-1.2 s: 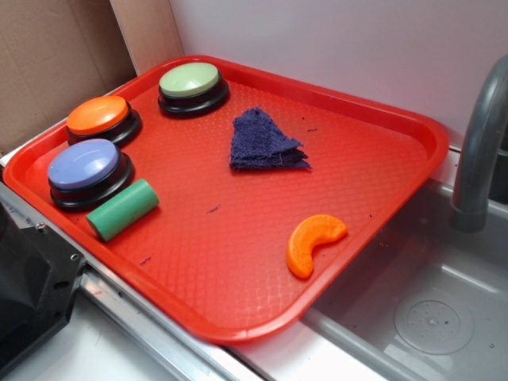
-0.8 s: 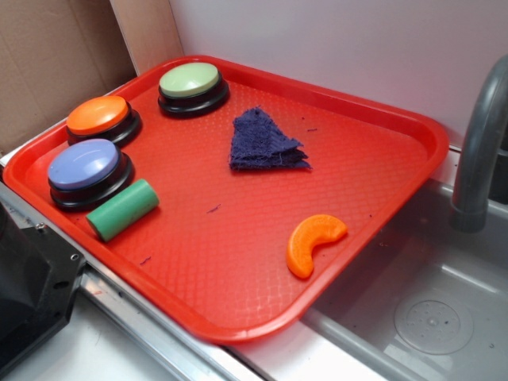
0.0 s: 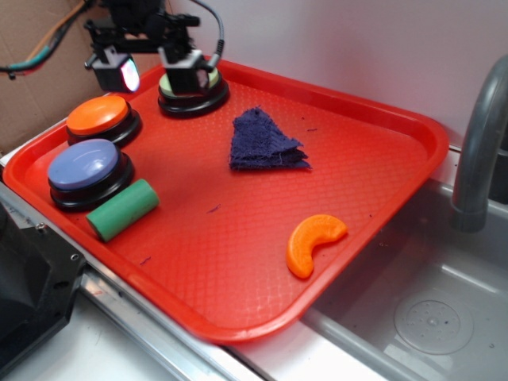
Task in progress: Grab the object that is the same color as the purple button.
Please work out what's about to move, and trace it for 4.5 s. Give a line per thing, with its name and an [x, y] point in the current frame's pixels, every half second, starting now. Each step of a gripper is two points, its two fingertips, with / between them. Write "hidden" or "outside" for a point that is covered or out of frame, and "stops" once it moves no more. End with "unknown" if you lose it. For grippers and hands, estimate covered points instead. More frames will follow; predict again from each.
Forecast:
dark purple cloth: [264, 144] [264, 144] [264, 144] [281, 144] [301, 148] [301, 148] [301, 148] [299, 148] [236, 155] [157, 112]
robot's right gripper: [136, 94]/[191, 94] [161, 129]/[219, 111] [161, 128]/[219, 109] [196, 159]/[251, 142] [217, 145]/[275, 132] [215, 117]/[279, 105] [282, 137]/[344, 129] [281, 153]/[328, 150] [242, 161]/[267, 159] [175, 111]/[198, 110]

